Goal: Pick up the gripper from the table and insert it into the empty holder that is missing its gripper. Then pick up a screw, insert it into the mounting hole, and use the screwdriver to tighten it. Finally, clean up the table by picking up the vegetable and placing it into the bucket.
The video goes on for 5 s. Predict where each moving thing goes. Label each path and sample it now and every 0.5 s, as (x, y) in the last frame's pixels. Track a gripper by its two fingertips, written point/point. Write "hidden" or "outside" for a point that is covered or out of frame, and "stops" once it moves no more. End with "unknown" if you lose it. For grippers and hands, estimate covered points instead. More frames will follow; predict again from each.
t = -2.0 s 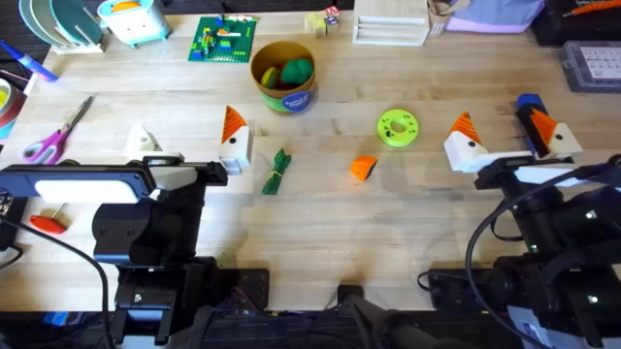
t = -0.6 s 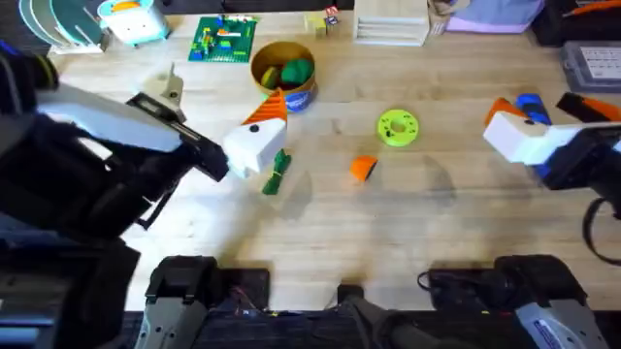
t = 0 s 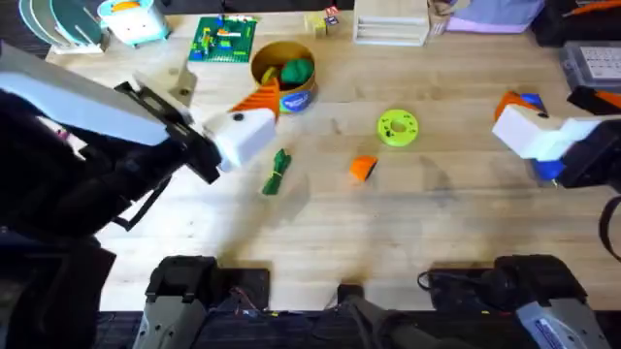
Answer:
left gripper: (184, 60)/(277, 77) (180, 57)/(288, 91) (200, 70)/(299, 110) (248, 109)/(326, 161) (276, 136)/(343, 200) stops
right gripper: (510, 91)/(571, 93) (510, 91)/(571, 93) (510, 91)/(571, 93) (510, 91)/(571, 93) (510, 91)/(571, 93) (510, 91)/(571, 93) (510, 91)/(571, 93) (460, 112)/(508, 109) (398, 150)/(433, 134) (358, 177)/(383, 147) (350, 183)/(373, 151)

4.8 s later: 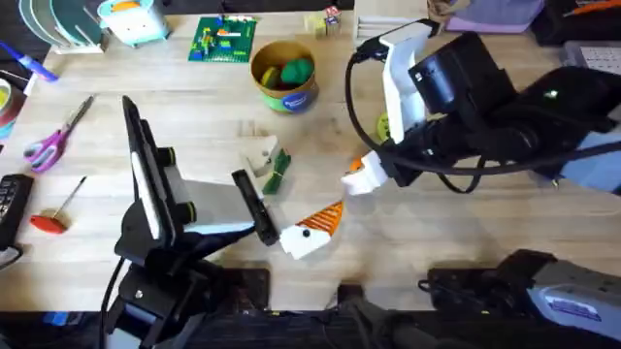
orange gripper finger: (364, 168) (364, 168) (364, 167) (359, 172) (364, 140) (335, 140) (308, 143) (289, 154) (279, 154) (270, 148) (267, 145)
left gripper: (277, 137)/(343, 201) (277, 137)/(343, 201) (277, 137)/(343, 201) (277, 137)/(343, 201) (277, 137)/(343, 201) (277, 137)/(343, 201) (277, 137)/(343, 200) (275, 137)/(343, 196) (269, 134)/(338, 187) (260, 131)/(332, 176) (255, 129)/(329, 170)
right gripper: (347, 184)/(371, 150) (354, 182)/(376, 152) (357, 175)/(370, 161) (354, 177)/(367, 163) (361, 145)/(371, 131) (337, 139)/(344, 137) (314, 136)/(319, 145) (294, 147)/(301, 156) (280, 145)/(289, 155) (265, 139)/(274, 150) (260, 137)/(270, 149)

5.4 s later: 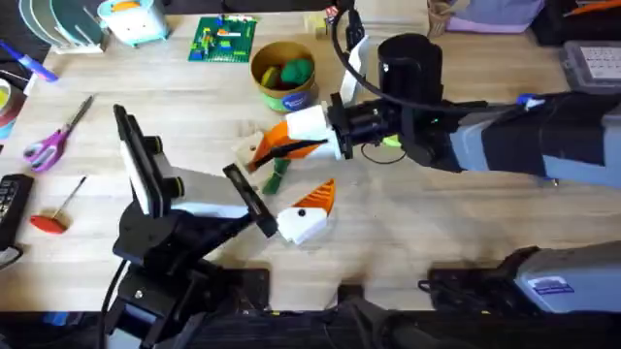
left gripper: (262, 131)/(334, 178) (272, 136)/(340, 189) (294, 142)/(340, 189) (308, 145)/(341, 189) stops
right gripper: (266, 140)/(277, 153) (261, 150)/(276, 167) (304, 99)/(319, 119) (347, 77)/(366, 89) (391, 97)/(421, 85) (378, 131)/(401, 114) (372, 149)/(390, 125) (379, 144)/(395, 123) (380, 143)/(395, 123) (382, 139)/(393, 126) (385, 135)/(390, 130)

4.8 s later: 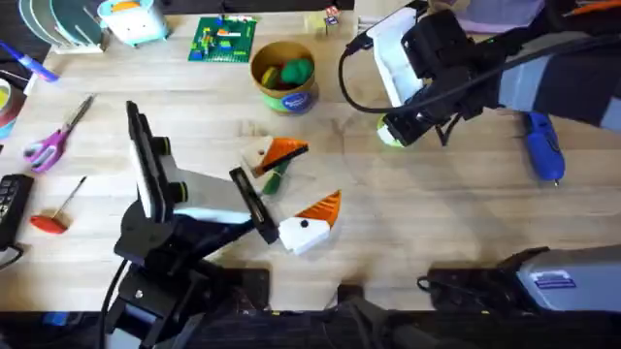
right gripper: (385, 135)/(390, 130) (385, 136)/(390, 131) (397, 79)/(401, 73) (343, 106)/(347, 101) (287, 133)/(291, 128) (263, 147)/(268, 142) (262, 153)/(267, 148) (262, 155)/(267, 150) (263, 155)/(268, 150) (288, 130)/(300, 118) (319, 98)/(339, 77)

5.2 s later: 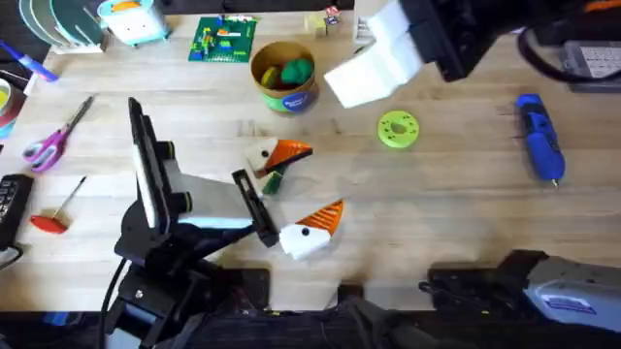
orange gripper finger: (286, 156) (296, 169) (303, 178) (304, 180) (307, 184) stops
small black screw: (265, 154) (273, 169) (278, 179) (280, 182) (283, 186) stops
blue electric screwdriver: (540, 139) (540, 139) hidden (540, 139) (540, 139) (540, 139) (540, 138) (538, 138) (537, 138) (542, 131) (554, 100)
left gripper: (312, 150)/(343, 199) (321, 163)/(334, 184) (326, 172)/(327, 174) (328, 175)/(329, 176) (331, 181)/(332, 183) stops
right gripper: (331, 85)/(355, 61) (391, 127)/(415, 79) (401, 187)/(422, 127) (450, 156)/(492, 111) (536, 96)/(587, 74) (543, 96)/(589, 87) (521, 113)/(564, 107) (517, 116)/(555, 111) (514, 120)/(547, 116) (520, 113)/(552, 111) (534, 74)/(571, 74)

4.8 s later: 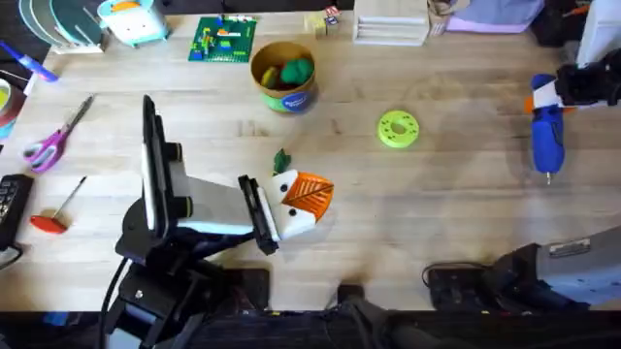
blue electric screwdriver: (547, 125) (563, 63) (556, 29) (421, 40) (323, 74) (284, 93) (275, 97) (274, 94) (276, 92) (276, 96) (276, 99)
right gripper: (527, 106)/(561, 106) (545, 26)/(585, 26) outside (378, 18)/(415, 5) (303, 66)/(331, 36) (259, 91)/(282, 53) (250, 92)/(272, 55) (249, 89)/(272, 52) (250, 88)/(273, 50) (251, 92)/(273, 56) (251, 94)/(273, 57)

